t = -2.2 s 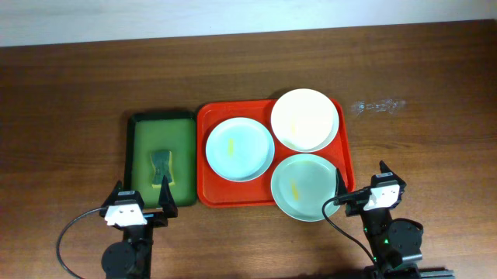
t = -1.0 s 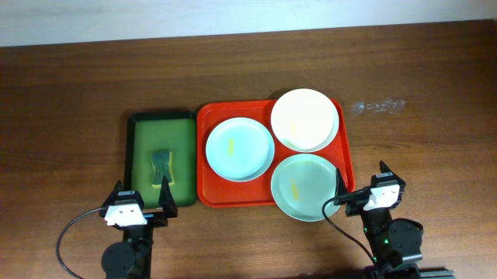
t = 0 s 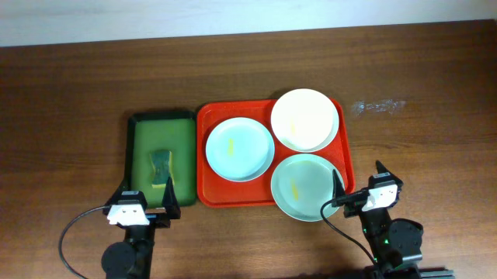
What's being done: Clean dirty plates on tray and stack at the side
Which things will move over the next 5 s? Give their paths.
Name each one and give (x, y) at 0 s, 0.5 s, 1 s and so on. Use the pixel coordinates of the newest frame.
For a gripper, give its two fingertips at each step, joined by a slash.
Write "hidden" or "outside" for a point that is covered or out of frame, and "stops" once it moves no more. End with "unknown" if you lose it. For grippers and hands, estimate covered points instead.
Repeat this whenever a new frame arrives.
robot's left gripper: (126, 180)/(167, 177) (121, 147)/(167, 143) (134, 161)/(152, 156) (134, 160)/(152, 156) (135, 160)/(152, 156) (135, 160)/(152, 156) (147, 163)/(159, 160) (158, 168)/(168, 167) (158, 172)/(169, 171) (154, 174)/(165, 171) (161, 172)/(163, 172)
robot's right gripper: (336, 170)/(375, 163) (336, 156)/(377, 149) (285, 141)/(301, 142) (272, 147)/(278, 148) (271, 153)/(274, 154) (272, 150)/(274, 150) stops

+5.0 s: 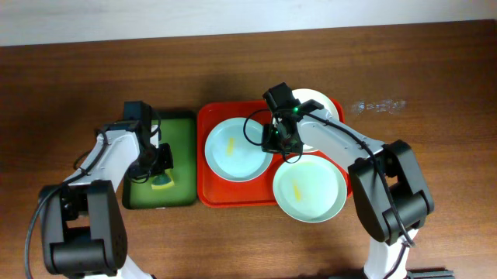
light blue plate: (238, 150) (239, 150) (241, 151) (244, 159) stops
green and yellow sponge: (162, 170) (162, 143) (167, 139) (167, 139) (169, 143) (171, 146) (189, 132) (219, 144) (223, 146) (220, 143) (218, 142)
robot's left gripper: (161, 172)/(163, 172) (167, 140)/(167, 140) (167, 138)/(167, 138) (167, 137)/(167, 137) (166, 140)/(166, 140) (172, 144)/(172, 144) (185, 125)/(185, 125) (222, 141)/(222, 141) (224, 130)/(224, 130) (238, 156)/(238, 156) (219, 139)/(219, 139)
robot's right gripper: (273, 149)/(273, 149) (273, 151)/(274, 151) (275, 159)/(275, 159) (278, 167)/(278, 167) (278, 167)/(278, 167) (279, 166)/(279, 166) (277, 162)/(277, 162) (275, 158)/(275, 158) stops

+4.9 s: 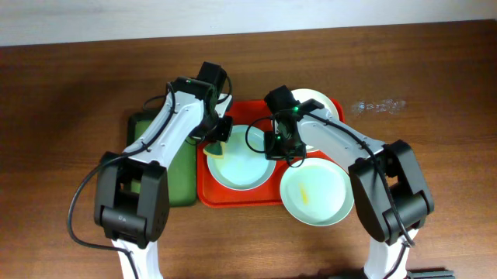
green and yellow sponge: (217, 142) (222, 144) (228, 139) (227, 148) (227, 153) (163, 153) (165, 169) stops
robot's left gripper: (219, 139)/(219, 139) (225, 143)/(225, 143) (230, 135)/(230, 135) (232, 143)/(232, 143) (232, 153)/(232, 153) (162, 151)/(162, 151) (143, 145)/(177, 140) (124, 128)/(165, 116) (124, 128)/(165, 116) (124, 125)/(164, 113) (75, 144)/(108, 117)

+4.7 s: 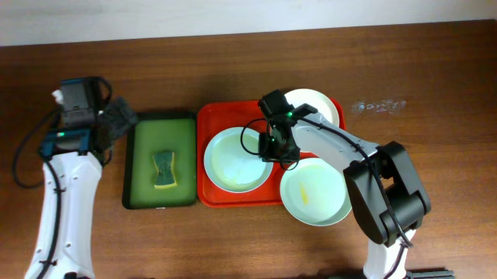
light blue plate: (238, 160) (238, 142) (175, 131) (158, 82) (156, 79) (196, 92) (237, 105) (242, 109) (237, 110) (341, 98) (395, 115)
white plate: (304, 120) (304, 120) (304, 120) (304, 120) (304, 120) (311, 122) (317, 124) stops
robot's left gripper: (92, 137)/(127, 113) (75, 144)/(108, 117) stops
robot's right gripper: (266, 159)/(274, 160) (273, 142)/(273, 142) (213, 128)/(213, 128) (184, 73)/(184, 73) (171, 71)/(171, 71) (282, 88)/(282, 88) (273, 98)/(295, 102) (271, 109)/(282, 110) (268, 115)/(274, 115) (333, 80)/(333, 80) (418, 158)/(418, 158)

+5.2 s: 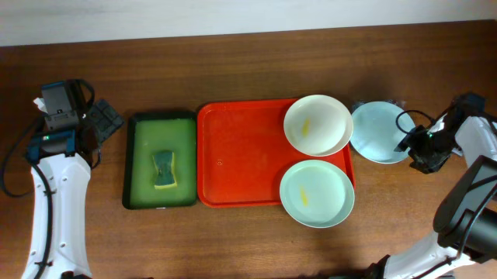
mint green plate: (317, 194) (317, 194) (279, 183) (235, 169) (244, 156) (249, 157) (250, 157) stops
robot's left gripper: (75, 144)/(108, 116) (75, 144)/(108, 116) (75, 144)/(108, 116) (75, 144)/(108, 116) (75, 144)/(108, 116) (83, 144)/(116, 117) (147, 168)/(184, 154) (155, 165)/(194, 156) (162, 165)/(184, 162) (158, 169)/(169, 166) (159, 173)/(169, 170)
robot's right gripper: (396, 150)/(409, 164) (341, 184)/(358, 187) (346, 197)/(346, 197) (269, 171)/(269, 171) (280, 157)/(286, 158) (281, 159)/(287, 159) (284, 161)/(286, 161) (285, 165)/(292, 165) stops

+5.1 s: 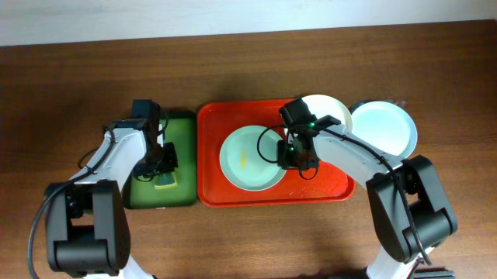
mint green plate: (253, 158) (253, 160) (254, 162) (251, 162) (243, 160) (238, 159) stops
green and yellow sponge: (165, 170) (165, 168) (166, 133) (168, 136) (196, 142) (220, 148) (224, 146) (222, 138) (221, 136) (215, 130) (209, 125)
robot's left gripper: (159, 173)/(169, 170) (166, 171)/(166, 171) (165, 134)/(165, 134) (167, 136)/(167, 136) (180, 138)/(180, 138) (224, 147)/(224, 147) (233, 159)/(233, 159) (225, 148)/(225, 148) (221, 152)/(221, 152) (216, 136)/(216, 136) (221, 131)/(221, 131)
robot's right gripper: (285, 164)/(292, 165) (284, 163)/(291, 164) (283, 163)/(293, 164) (287, 165)/(287, 165) (283, 164)/(283, 164) (273, 163)/(273, 163) stops

